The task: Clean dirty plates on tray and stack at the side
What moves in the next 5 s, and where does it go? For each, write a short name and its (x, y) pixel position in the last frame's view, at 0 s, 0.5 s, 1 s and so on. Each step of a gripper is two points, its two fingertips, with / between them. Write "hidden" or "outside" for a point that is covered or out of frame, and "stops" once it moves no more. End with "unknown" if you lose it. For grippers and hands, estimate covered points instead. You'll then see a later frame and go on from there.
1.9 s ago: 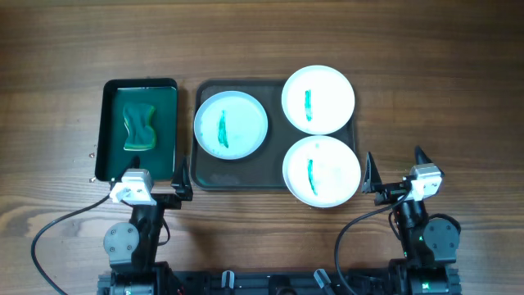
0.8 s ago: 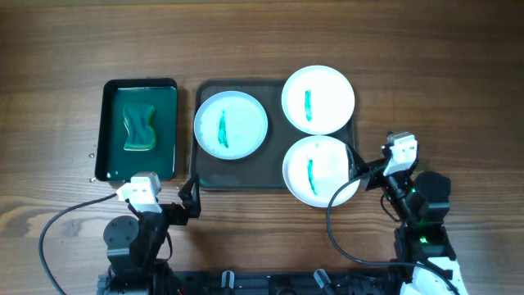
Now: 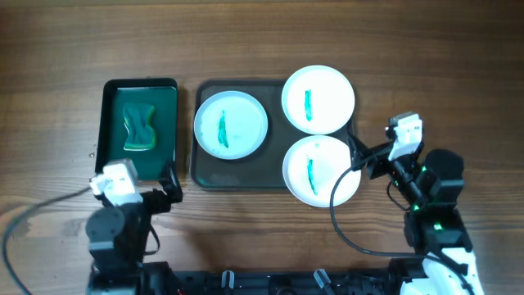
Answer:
green sponge: (139, 127) (139, 127) (139, 127) (139, 127) (139, 127) (140, 128) (162, 121) (198, 108) (221, 127) (215, 133) (223, 128)
robot's left gripper: (124, 164)/(167, 157) (122, 132)/(166, 121) (117, 132)/(160, 116) (113, 132)/(156, 115) (112, 133)/(155, 116) (115, 131)/(147, 119) (137, 129)/(138, 129) (186, 104)/(186, 104) (221, 129)/(222, 129) (213, 129)/(213, 129) (229, 117)/(229, 117)
robot's right gripper: (349, 132)/(388, 118) (322, 102)/(348, 86) (259, 123)/(292, 122) (261, 112)/(275, 112) (263, 120)/(264, 121) stops

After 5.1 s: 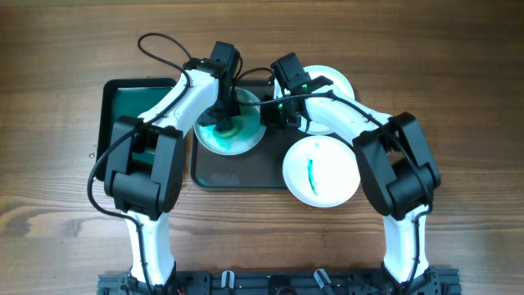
green sponge: (225, 126) (251, 125) (193, 117) (173, 106) (171, 105) (206, 102) (218, 103) (216, 108) (216, 107) (216, 107) (224, 111)
pale blue plate: (230, 121) (232, 120) (236, 116) (257, 96) (255, 98) (410, 83) (405, 124) stops
white plate: (322, 171) (322, 171) (322, 171) (322, 171) (322, 171) (322, 171) (322, 171) (318, 171) (293, 168) (246, 129) (243, 129)
robot's left gripper: (219, 123)/(219, 123) (250, 117)/(250, 117) (181, 101)/(181, 101) (168, 93)/(168, 93) (168, 92)/(168, 92) (205, 90)/(205, 90) (218, 91)/(218, 91) (216, 96)/(216, 96) (216, 95)/(217, 95) (217, 95)/(217, 95) (225, 101)/(225, 101)
robot's right gripper: (263, 121)/(263, 121) (264, 121)/(264, 121) (270, 126)/(270, 126) (288, 94)/(288, 94) (280, 99)/(281, 99) (452, 103)/(452, 103) (425, 140)/(438, 152) (356, 168)/(367, 172) (329, 162)/(330, 162) (279, 131)/(285, 133) (278, 129)/(278, 129)

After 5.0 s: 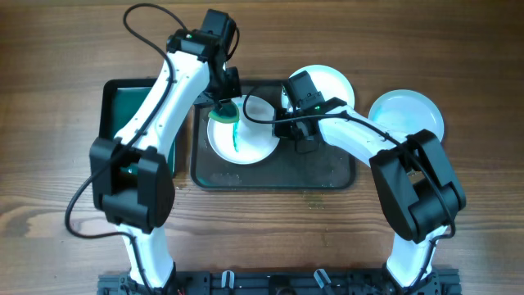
green sponge: (224, 111) (237, 137) (240, 140) (225, 128) (199, 118) (173, 108) (162, 105) (162, 110) (174, 111) stops
white plate: (243, 129) (246, 132) (242, 128) (247, 119) (254, 113) (260, 107) (260, 84) (267, 95) (382, 94) (406, 121) (406, 123)
robot's left gripper: (225, 101)/(225, 101) (248, 134)/(248, 134) (227, 139)/(227, 139) (271, 128)/(271, 128) (227, 130)/(227, 130) (156, 96)/(156, 96) (156, 97)/(156, 97) (157, 102)/(157, 102) (169, 101)/(169, 101) stops
robot's right gripper: (278, 129)/(278, 129) (280, 129)/(280, 129) (275, 131)/(275, 131) (279, 127)/(279, 127) (276, 129)/(276, 129) (293, 117)/(294, 117) (280, 78)/(281, 78) (271, 96)/(271, 95) (424, 103)/(424, 104) (420, 113)/(439, 126) (351, 94)/(356, 94)

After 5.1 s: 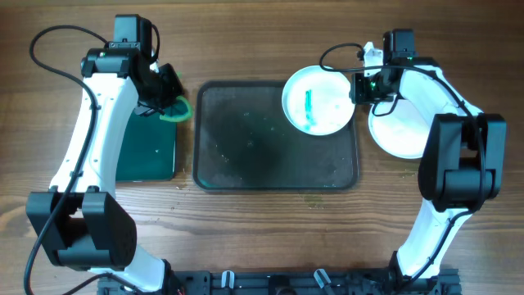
green sponge: (176, 108) (187, 108) (243, 136) (244, 134) (228, 122) (208, 109) (187, 96) stops
white plate: (318, 100) (266, 122) (261, 127) (258, 126) (264, 126) (272, 127) (280, 128) hidden (276, 135) (270, 145) (362, 98)
robot's left gripper: (172, 99)/(172, 99) (185, 99)/(185, 99) (250, 131)/(250, 131) (247, 127)/(247, 127) (272, 129)/(272, 129) (226, 103)/(226, 103) (183, 85)/(183, 85) stops
robot's right gripper: (351, 95)/(352, 95) (300, 120)/(300, 120) (294, 126)/(294, 126) (292, 126)/(293, 126) (293, 127)/(293, 127) (292, 128)/(292, 128) (316, 106)/(316, 106) (309, 98)/(309, 97) (310, 121)/(310, 121) (303, 145)/(304, 145) (409, 106)/(410, 106)

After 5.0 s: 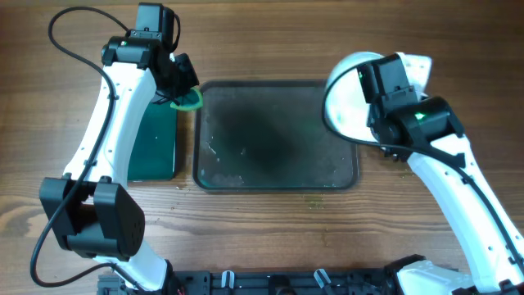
green sponge: (187, 98) (162, 105) (143, 116) (150, 135) stops
white plate: (362, 98) (381, 110) (397, 120) stops
robot's left gripper: (183, 87)/(183, 87) (183, 88)/(183, 88) (139, 112)/(139, 112) (113, 100)/(155, 93) (101, 88)/(148, 80) (101, 88)/(148, 80) (102, 88)/(148, 81) (99, 78)/(146, 71) (130, 145)/(175, 145) (137, 157)/(180, 157) (137, 157)/(180, 157)
robot's right gripper: (409, 106)/(410, 106) (437, 133)/(439, 134) (377, 88)/(406, 96) (376, 85)/(420, 91) (415, 129)/(473, 127) (381, 135)/(431, 125) (368, 155)/(412, 147) stops

